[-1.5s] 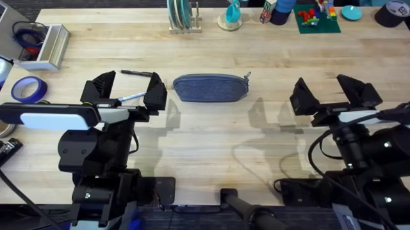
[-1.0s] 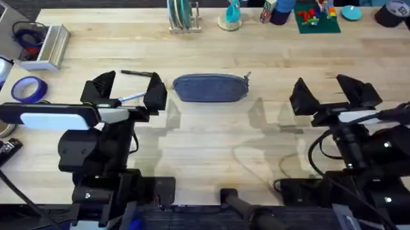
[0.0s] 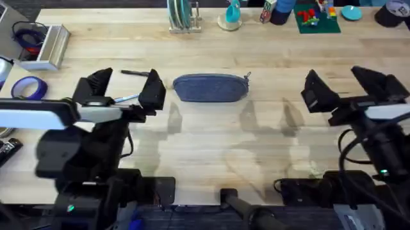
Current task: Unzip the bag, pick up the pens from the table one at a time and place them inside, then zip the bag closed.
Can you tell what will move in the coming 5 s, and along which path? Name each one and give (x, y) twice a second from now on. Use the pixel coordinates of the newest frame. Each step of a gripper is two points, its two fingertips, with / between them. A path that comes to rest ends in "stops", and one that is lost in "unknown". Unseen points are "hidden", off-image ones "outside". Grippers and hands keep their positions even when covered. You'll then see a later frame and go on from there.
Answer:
robot's left gripper: (111, 69)/(149, 70) (96, 58)/(139, 58) (96, 40)/(140, 39) (105, 36)/(146, 34) (116, 43)/(153, 41) (118, 51)/(154, 49) (118, 57)/(154, 55) (134, 49)/(165, 63) (139, 43)/(160, 65) (151, 46)/(163, 67) (160, 48)/(166, 72)
robot's right gripper: (314, 72)/(353, 69) (321, 47)/(361, 45) (315, 41)/(353, 41) (307, 41)/(344, 42) (301, 41)/(336, 41) stops

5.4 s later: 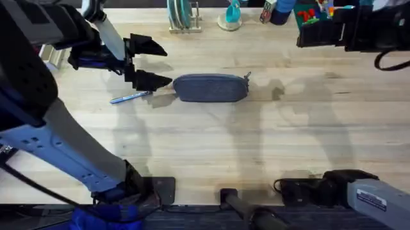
robot's left gripper: (167, 54)/(171, 76) (180, 60)/(181, 82) (187, 68)/(186, 91) (187, 70)/(185, 89) (186, 80)/(186, 80) stops
robot's right gripper: (301, 41)/(336, 42) (301, 41)/(336, 42) (301, 41)/(336, 42) (301, 41)/(336, 42) (301, 41)/(336, 42) (301, 41)/(336, 42) (301, 41)/(336, 42) (297, 50)/(330, 34) (291, 65)/(313, 36) (281, 74)/(297, 49) (272, 75)/(287, 51)

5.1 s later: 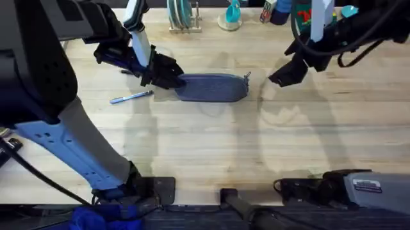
robot's right gripper: (270, 75)/(285, 53) (259, 62)/(281, 58) (253, 53)/(276, 63) (248, 53)/(271, 70) (248, 52)/(270, 72) (246, 65)/(268, 84) (239, 69)/(260, 86) (234, 71)/(254, 87) (238, 76)/(249, 84) (240, 79)/(247, 84) (245, 79)/(246, 80)

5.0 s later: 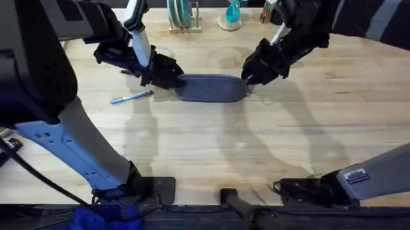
robot's right gripper: (245, 79)/(246, 80) (247, 80)/(247, 80) (248, 78)/(248, 78) (249, 76)/(249, 76) (248, 76)/(249, 76) (246, 74)/(246, 74) (238, 69)/(238, 69) (228, 67)/(228, 67) (220, 66)/(220, 66) (213, 67)/(213, 67) (200, 67)/(200, 67)

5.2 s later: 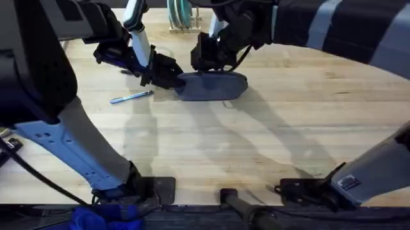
robot's left gripper: (186, 80)/(186, 80) (186, 80)/(186, 80) (186, 80)/(186, 80) (186, 80)/(186, 80) (186, 80)/(186, 80) (186, 80)/(186, 80) (186, 80)/(186, 80) (186, 70)/(185, 90) (187, 69)/(185, 92) (183, 69)/(182, 91) (161, 57)/(162, 77)
robot's right gripper: (197, 67)/(198, 67) (190, 64)/(190, 64) (186, 65)/(186, 65) (184, 64)/(184, 64) (182, 65)/(182, 65) (172, 61)/(187, 65) (167, 63)/(196, 69) (175, 60)/(203, 64) (190, 47)/(219, 51) (195, 39)/(224, 43) (213, 30)/(244, 34)

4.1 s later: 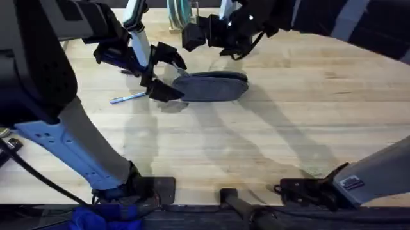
robot's left gripper: (187, 69)/(185, 92) (179, 68)/(178, 90) (159, 55)/(160, 75) (154, 55)/(155, 72) (144, 42)/(150, 66) (139, 41)/(151, 69) (140, 59)/(157, 84) (139, 66)/(160, 85) stops
robot's right gripper: (192, 48)/(220, 52) (198, 39)/(228, 42) (214, 28)/(245, 32) (221, 39)/(253, 40) (237, 30)/(274, 29) (250, 42)/(288, 36) (253, 45)/(290, 36) (259, 60)/(294, 44) (269, 60)/(286, 44) (277, 51)/(277, 51) (270, 52)/(270, 52)

